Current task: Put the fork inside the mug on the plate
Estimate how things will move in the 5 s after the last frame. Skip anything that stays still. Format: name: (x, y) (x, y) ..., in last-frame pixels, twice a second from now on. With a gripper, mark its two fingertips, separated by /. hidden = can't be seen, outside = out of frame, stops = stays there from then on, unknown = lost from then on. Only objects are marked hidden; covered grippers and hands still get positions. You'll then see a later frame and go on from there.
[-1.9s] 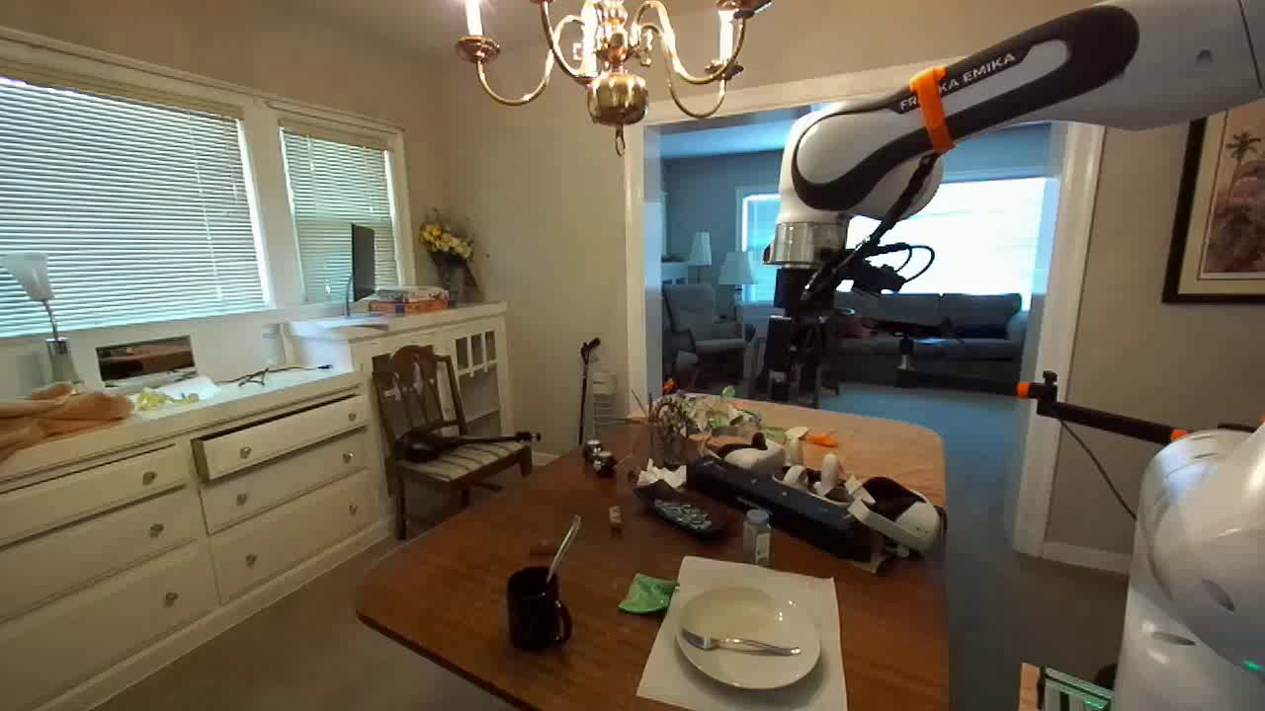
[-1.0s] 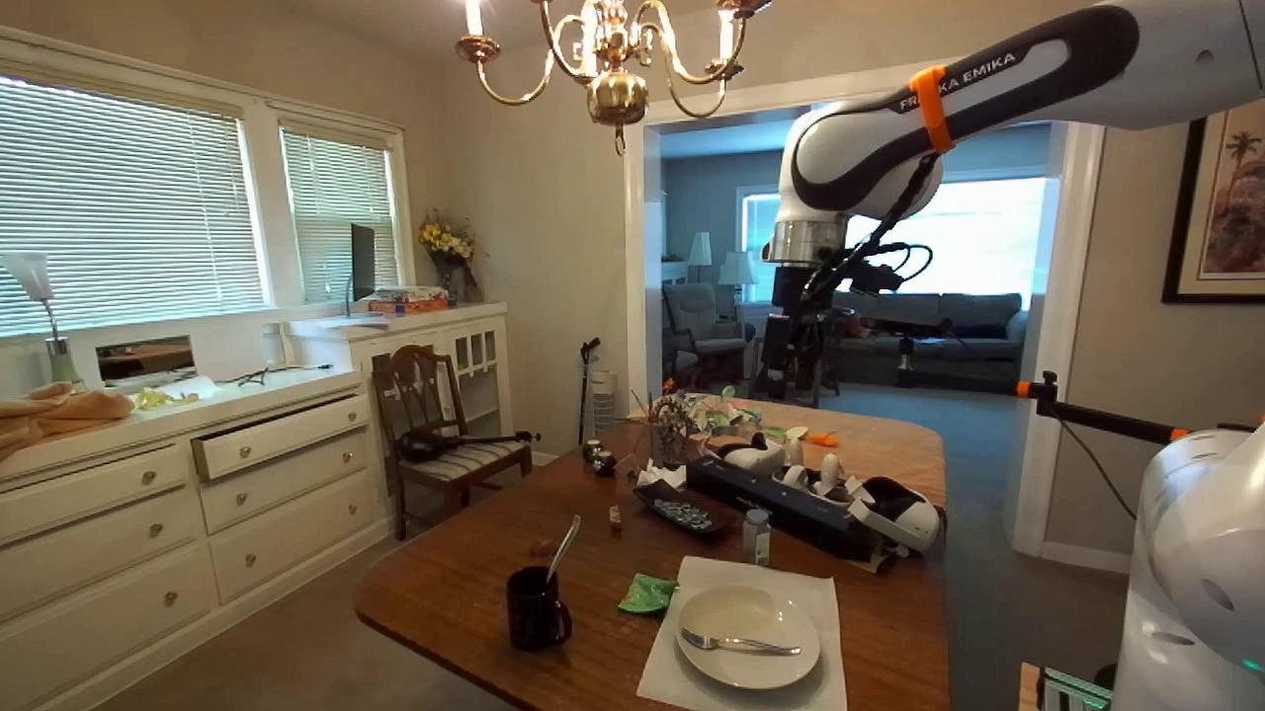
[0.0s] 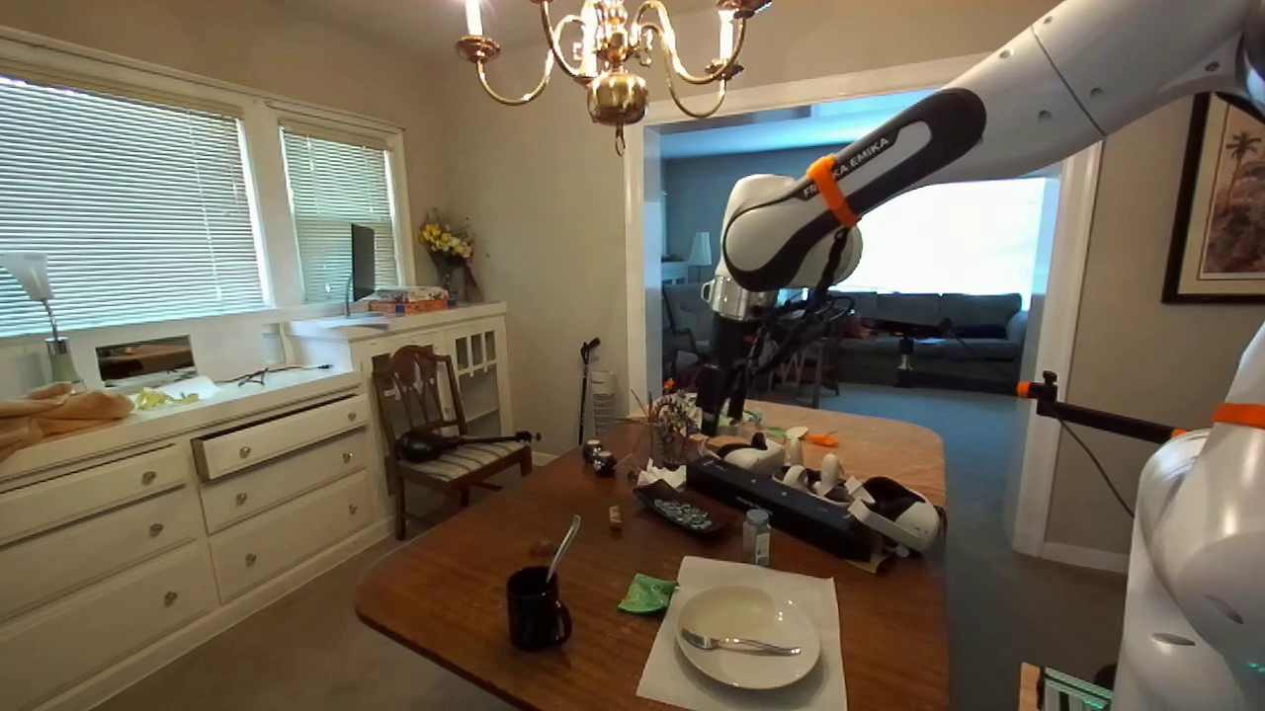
gripper: (734, 418)/(711, 436) (733, 422)/(710, 440) (695, 474)/(672, 495) (610, 532)/(584, 560) (564, 561)/(529, 590) (555, 561)/(517, 591) (571, 560)/(533, 590) (570, 563)/(533, 595) (570, 595)/(533, 634) (578, 578)/(546, 617) (565, 591)/(537, 627)

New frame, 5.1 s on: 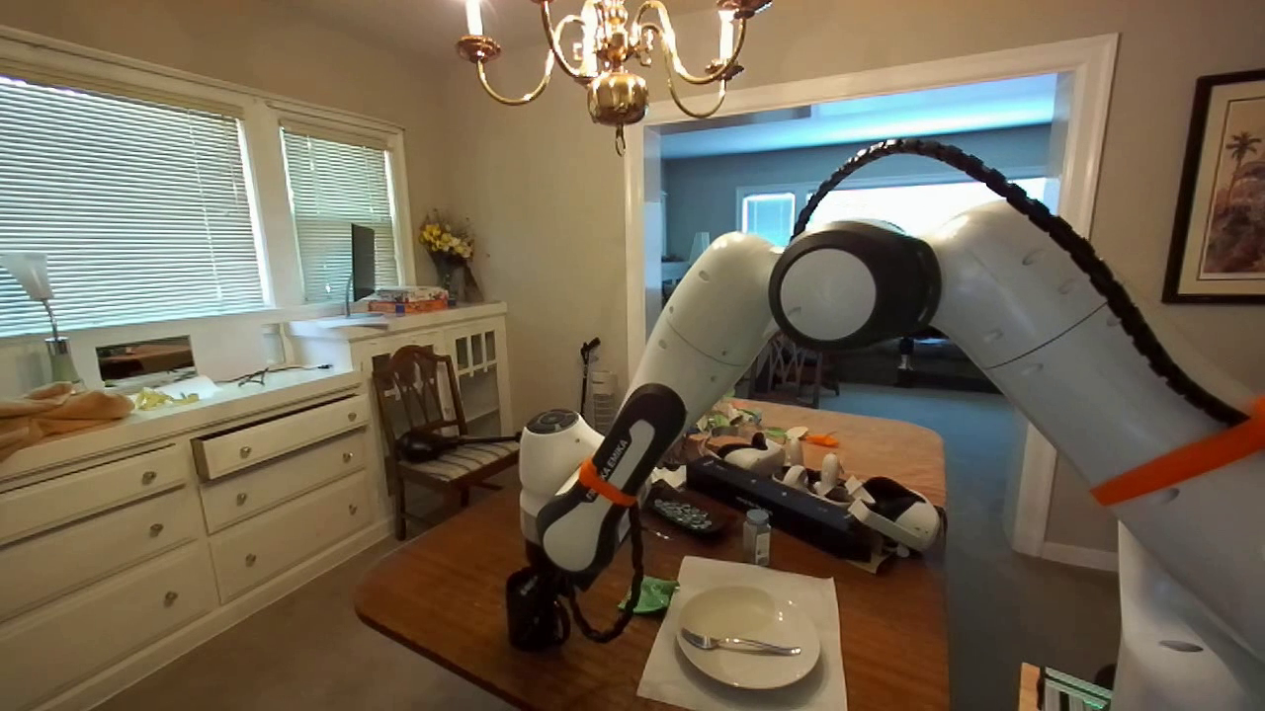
black mug: (538, 608) (528, 609) (524, 610) (531, 603) (547, 581) (590, 573) (652, 560) (703, 557) (721, 584) (720, 574) (712, 539)
silver spoon: hidden hidden hidden hidden (559, 553) (596, 546) hidden hidden hidden hidden (718, 557)
gripper: (564, 594)/(538, 626) (551, 612)/(544, 622) (552, 611)/(543, 622) (554, 610)/(550, 614) (569, 588)/(566, 593) (608, 582)/(605, 586) (676, 558)/(673, 563) (722, 546)/(718, 551) (741, 543)/(738, 547) (735, 535)/(731, 539) (699, 504)/(695, 508)

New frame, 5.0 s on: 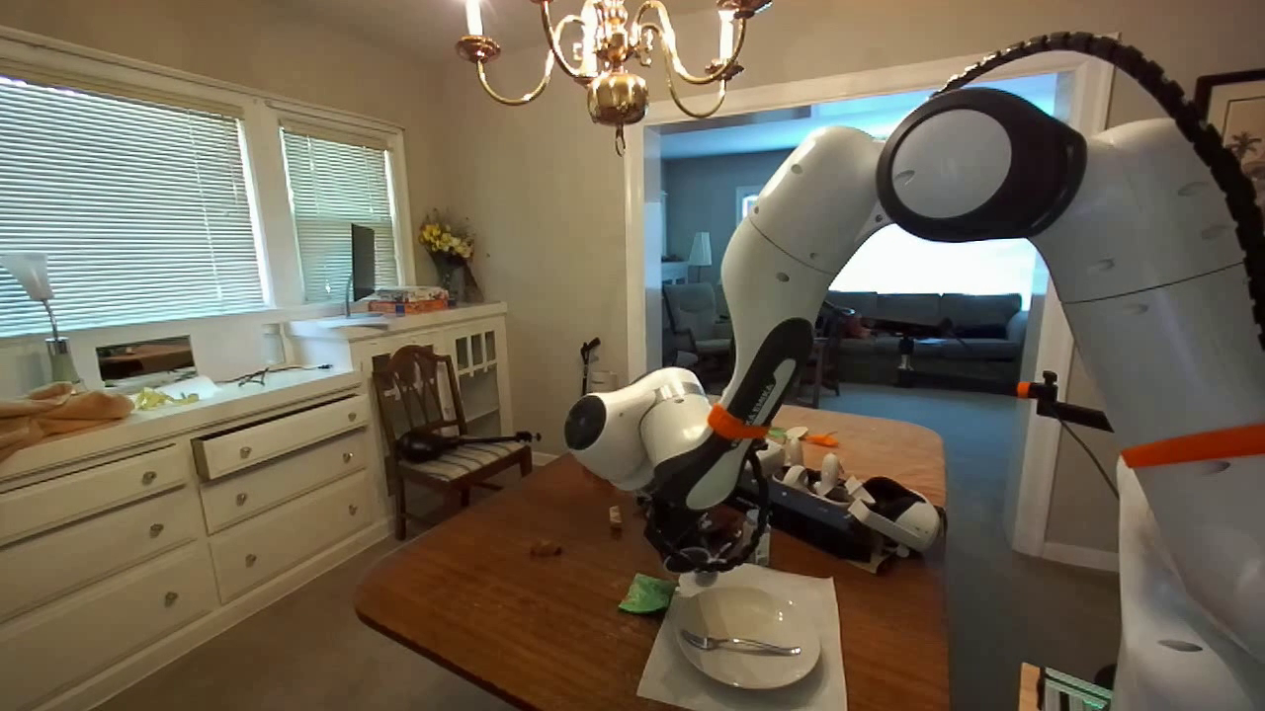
black mug: (712, 539) hidden (619, 594) (594, 610) (576, 608) (572, 600) (564, 588) (546, 580) (538, 574) (541, 563) (544, 556)
gripper: (699, 504)/(695, 508) (648, 492)/(644, 496) (628, 493)/(625, 497) (612, 512)/(608, 516) (594, 510)/(591, 514) (591, 521)/(587, 525) (582, 527)/(579, 529) (569, 523)/(545, 542) (564, 527)/(543, 541) (559, 537)/(558, 538) (559, 556)/(536, 575)

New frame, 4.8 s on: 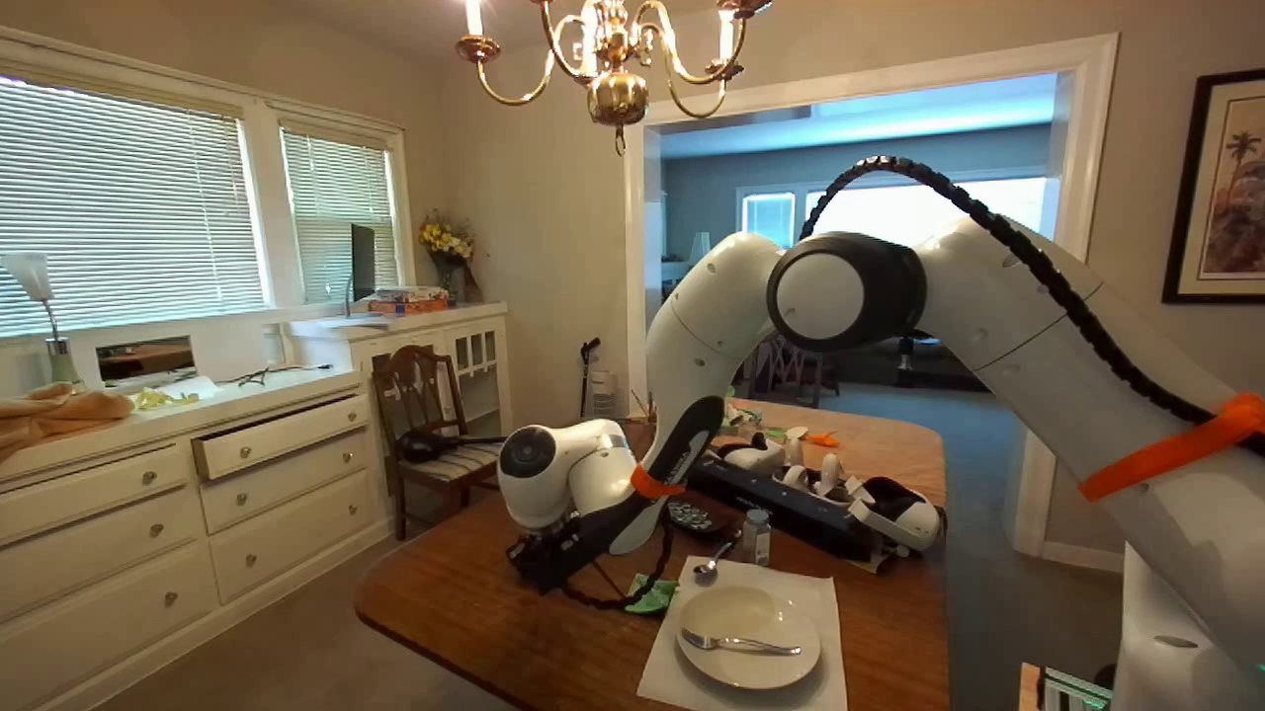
gripper: (558, 549)/(544, 558) (571, 565)/(540, 599) (614, 529)/(590, 570) (622, 509)/(600, 549) (633, 470)/(622, 509) (600, 470)/(594, 507) (569, 493)/(561, 529) (561, 506)/(555, 540) (559, 516)/(553, 550) stops

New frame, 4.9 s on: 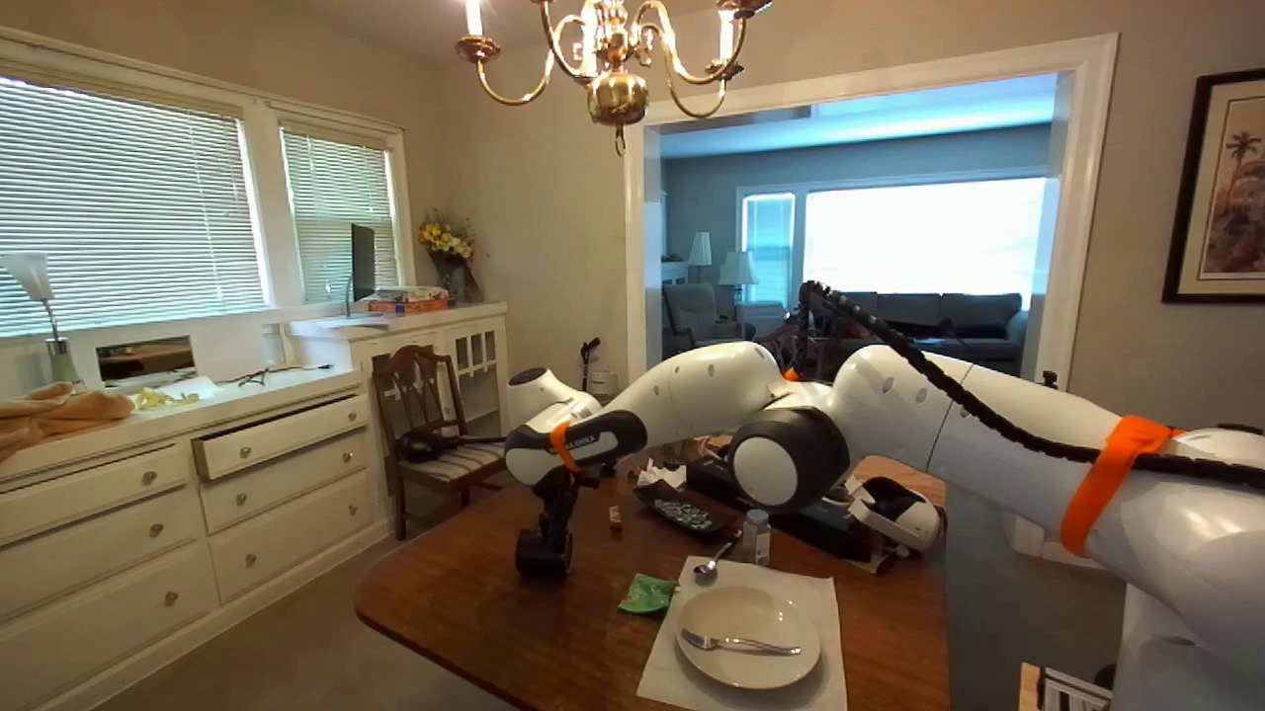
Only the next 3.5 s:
black mug: (544, 553) (541, 555) (538, 557) (530, 553) (521, 549) stops
gripper: (568, 516)/(561, 549) (559, 517)/(558, 549) (542, 538)/(538, 570) (530, 537)/(521, 570) (502, 498)/(481, 531) (511, 490)/(484, 521) (516, 471)/(487, 500) (495, 448)/(463, 474)

